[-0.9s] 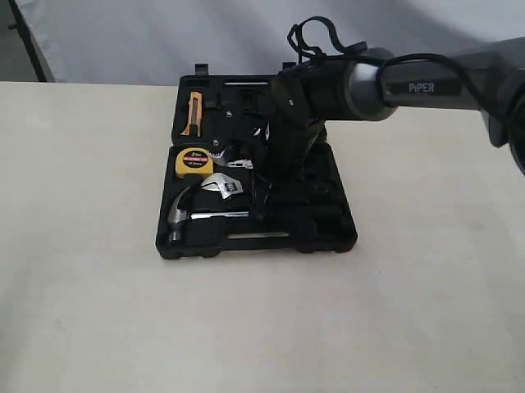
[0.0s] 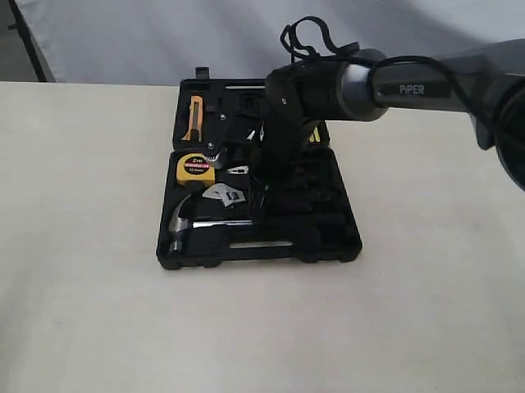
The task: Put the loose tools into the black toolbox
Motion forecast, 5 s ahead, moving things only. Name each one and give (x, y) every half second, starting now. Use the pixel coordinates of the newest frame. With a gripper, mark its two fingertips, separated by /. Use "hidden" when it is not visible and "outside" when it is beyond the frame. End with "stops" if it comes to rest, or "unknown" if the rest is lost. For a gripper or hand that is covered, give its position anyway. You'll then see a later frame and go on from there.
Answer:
black toolbox: (258, 174) (256, 195) (253, 215) stops
robot's right gripper: (262, 181)/(262, 181) (257, 212)/(257, 212) (283, 62)/(283, 62) (435, 196)/(435, 196) (432, 277)/(432, 277) outside outside stops

